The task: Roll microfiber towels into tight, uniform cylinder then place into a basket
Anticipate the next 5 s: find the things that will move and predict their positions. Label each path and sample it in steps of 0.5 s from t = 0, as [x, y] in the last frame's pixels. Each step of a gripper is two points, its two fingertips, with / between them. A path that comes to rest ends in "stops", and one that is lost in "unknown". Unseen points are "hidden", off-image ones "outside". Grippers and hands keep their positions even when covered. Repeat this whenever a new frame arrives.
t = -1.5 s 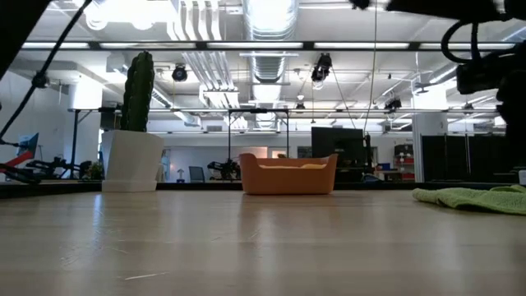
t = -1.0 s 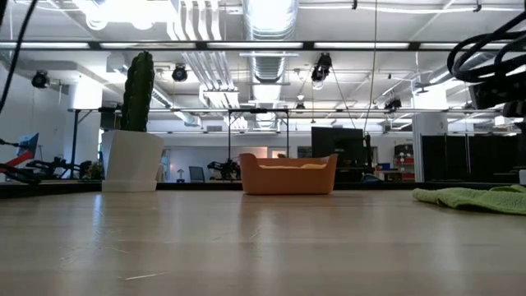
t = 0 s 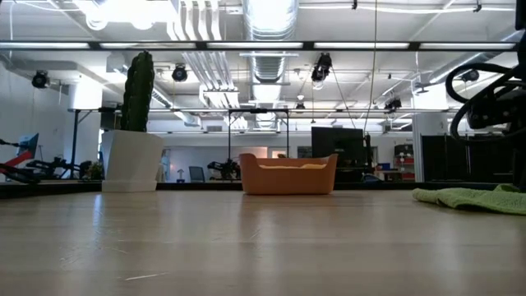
green microfiber towel: [485, 200] [488, 192] [491, 184] [480, 163] [468, 194] [467, 201] [465, 201] [464, 201] stops
robot's right gripper: outside/[524, 187] [519, 189]/[514, 185] [490, 148]/[489, 148] [466, 85]/[466, 85] [462, 157]/[462, 157] [461, 203]/[446, 194] [454, 198]/[437, 186] [445, 195]/[430, 183] [430, 189]/[417, 177] [426, 196]/[411, 183] [416, 189]/[406, 178]

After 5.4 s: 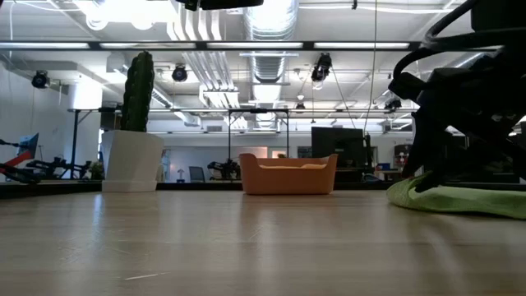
green microfiber towel: [460, 201] [458, 199] [406, 181] [350, 154] [338, 153] [338, 154] [341, 143] [344, 141] [348, 143] [348, 143] [340, 139]
robot's left gripper: outside outside outside [267, 37]/[269, 33] [279, 100]/[289, 101] [318, 103]/[332, 101] [302, 150]/[309, 154] [283, 161]/[286, 166] [272, 167]/[273, 170] [266, 173]/[266, 174] [263, 140]/[263, 140]
robot's right gripper: [416, 190]/[404, 179] [409, 185]/[409, 185] [353, 83]/[353, 83] [349, 53]/[349, 53] [336, 70]/[336, 70] [332, 65]/[332, 65] [349, 47]/[349, 47] [363, 46]/[363, 46] stops

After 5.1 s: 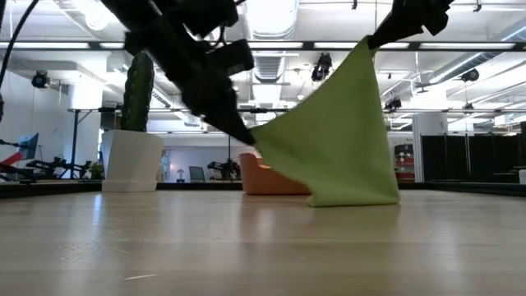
green microfiber towel: [339, 138] [311, 118] [290, 106] [322, 145] [389, 217] [403, 232] [403, 190] [403, 181] [405, 183] stops
robot's left gripper: [254, 140]/[254, 140] [210, 62]/[210, 62] [208, 5]/[208, 5] [132, 54]/[132, 53] [94, 51]/[94, 51] [235, 55]/[226, 38] [264, 116]/[236, 81] [283, 129]/[277, 87] [284, 148]/[293, 75] [309, 228]/[323, 168] [315, 203]/[330, 159]
robot's right gripper: [365, 48]/[365, 48] [361, 38]/[361, 38] outside [478, 53]/[478, 53] outside outside [496, 78]/[496, 78] [501, 80]/[501, 80] [502, 82]/[502, 82] stops

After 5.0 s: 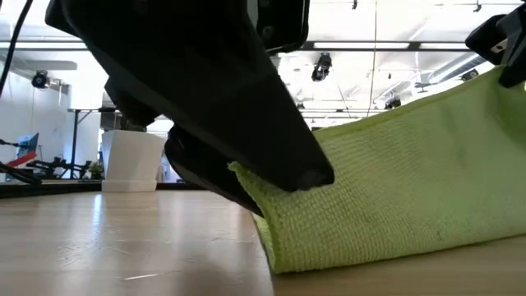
green microfiber towel: [406, 186] [403, 187] [401, 161] [399, 174] [390, 178] [384, 183] [403, 195] [402, 198] [401, 202] stops
robot's left gripper: [315, 203]/[330, 159] [280, 199]/[280, 198] [277, 115]/[277, 115] [266, 150]/[266, 150] [261, 154]/[261, 154] [253, 150]/[253, 150] [248, 159]/[248, 159] [251, 158]/[251, 158] [309, 123]/[309, 123] [346, 171]/[346, 171] [320, 208]/[320, 208]
robot's right gripper: [504, 85]/[504, 85] [524, 87]/[524, 87] outside [510, 112]/[510, 112] [475, 133]/[475, 133] [460, 147]/[460, 147] [463, 163]/[463, 163] [450, 165]/[450, 164] [446, 164]/[443, 158] [488, 183]/[479, 181] outside/[517, 195]

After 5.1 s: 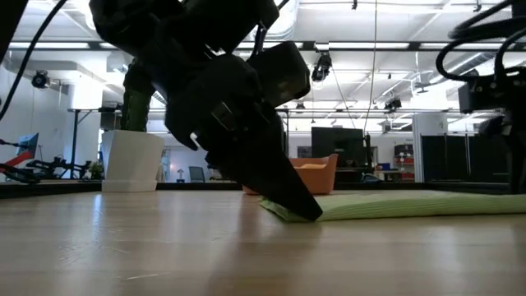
green microfiber towel: [399, 205] [399, 206] [396, 206] [393, 206] [374, 209] [350, 212] [337, 223] [347, 230] stops
robot's left gripper: [318, 209]/[318, 209] [307, 218]/[307, 218] [311, 141]/[311, 141] [312, 117]/[312, 117] [284, 201]/[284, 201] [261, 216]/[261, 216] [251, 194]/[251, 194] [207, 199]/[205, 199] [210, 199]/[140, 219] [182, 205]/[91, 237] [182, 202]/[87, 237]
robot's right gripper: outside/[522, 200] outside [518, 177]/[505, 174] [497, 141]/[481, 140] [458, 192]/[452, 186] [419, 203]/[416, 196] [377, 169]/[374, 163] [507, 53]/[474, 57] outside/[475, 130] outside/[453, 238] [475, 271]/[429, 236]

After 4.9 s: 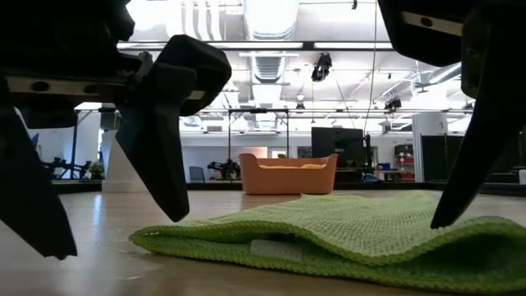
green microfiber towel: [349, 232] [333, 230] [344, 181] [339, 174] [344, 166] [368, 141] [383, 159] [382, 173] [361, 180] [335, 184] [321, 181]
robot's left gripper: [182, 202]/[86, 237] [233, 171]/[171, 211] [258, 175]/[208, 221] [256, 181]/[206, 225] [268, 161]/[252, 188] [266, 147]/[265, 148] [270, 105]/[269, 105] [305, 143]/[305, 143] [294, 147]/[294, 147] [277, 162]/[277, 162] [267, 155]/[267, 155]
robot's right gripper: [478, 272]/[430, 237] [430, 236]/[426, 233] [362, 103]/[361, 103] [350, 113]/[350, 113] [351, 119]/[351, 118] [507, 133]/[506, 133] outside [468, 137]/[467, 136] [420, 148]/[420, 148] [385, 160]/[385, 159] [358, 145]/[358, 145]

